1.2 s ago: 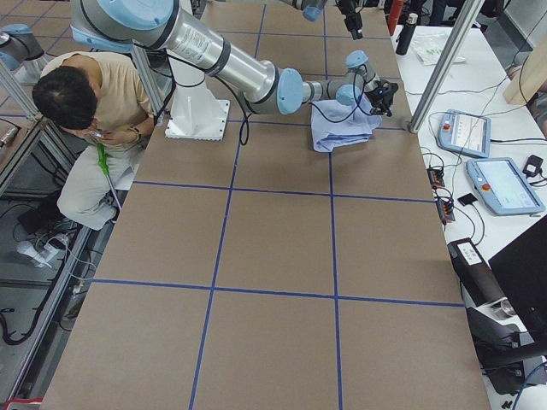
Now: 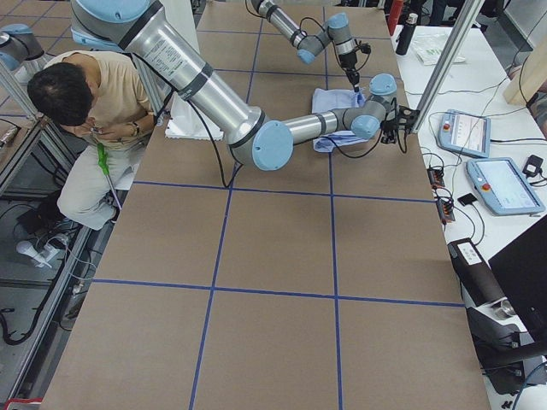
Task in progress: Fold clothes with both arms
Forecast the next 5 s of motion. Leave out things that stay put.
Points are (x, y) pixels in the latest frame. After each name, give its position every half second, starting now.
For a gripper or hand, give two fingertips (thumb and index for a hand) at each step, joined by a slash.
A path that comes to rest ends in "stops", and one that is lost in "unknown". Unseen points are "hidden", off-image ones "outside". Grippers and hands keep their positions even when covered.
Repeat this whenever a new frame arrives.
hand on the left: (92, 129)/(93, 134) (95, 129)/(94, 135) (97, 129)/(95, 136) (99, 129)/(97, 137) (101, 129)/(98, 137) (103, 130)/(99, 137) (105, 130)/(101, 137) (106, 129)/(102, 136) (107, 129)/(103, 135) (104, 129)/(102, 135) (101, 128)/(100, 135)
robot's left gripper: (357, 92)/(357, 92) (352, 101)/(352, 101) (364, 101)/(364, 101) (382, 87)/(382, 87) (393, 70)/(393, 70) (382, 45)/(382, 45) (366, 16)/(366, 16) (343, 1)/(343, 1) outside outside outside
robot's right gripper: (393, 142)/(393, 142) (395, 149)/(395, 149) (393, 155)/(393, 155) (389, 162)/(389, 162) (391, 161)/(391, 161) (388, 171)/(387, 174) (378, 201)/(378, 208) (337, 220)/(338, 239) (308, 231)/(309, 258) (302, 233)/(304, 261) (303, 234)/(305, 262)

